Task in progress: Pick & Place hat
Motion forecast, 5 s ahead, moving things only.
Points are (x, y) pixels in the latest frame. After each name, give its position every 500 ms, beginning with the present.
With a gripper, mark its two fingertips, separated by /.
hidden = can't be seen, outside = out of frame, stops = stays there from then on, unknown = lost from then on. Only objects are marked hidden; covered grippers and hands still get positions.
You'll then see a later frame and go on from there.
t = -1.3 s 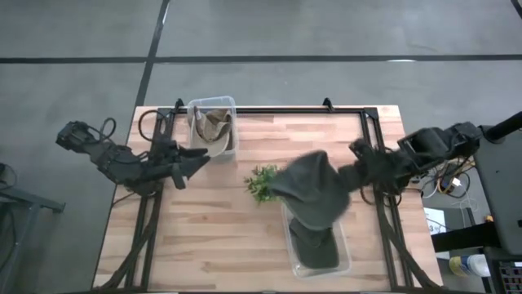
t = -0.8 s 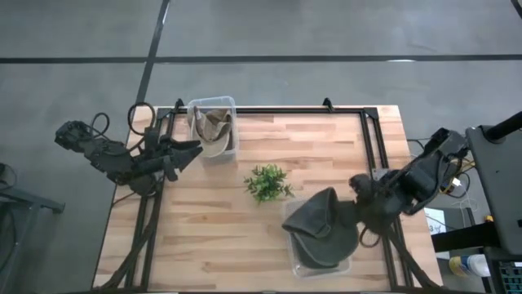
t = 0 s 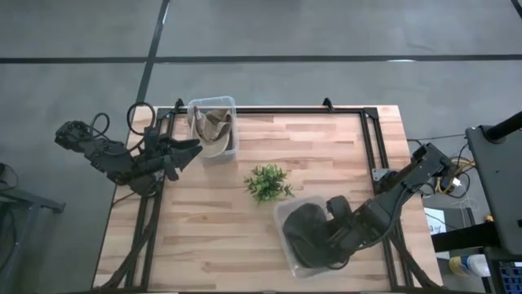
robot's left gripper: (198, 140)/(201, 145) (199, 141)/(201, 147) (203, 155)/(203, 156) (208, 166)/(208, 166) (199, 154)/(199, 154) (199, 159)/(199, 159) (200, 176)/(200, 176) (197, 181)/(197, 181) stops
robot's right gripper: (328, 231)/(331, 230) (316, 219)/(327, 214) (281, 178)/(281, 177) (255, 154)/(255, 154) (295, 146)/(295, 146) (329, 142)/(329, 142) (329, 160)/(329, 160) (330, 169)/(330, 169) (325, 170)/(325, 170) stops

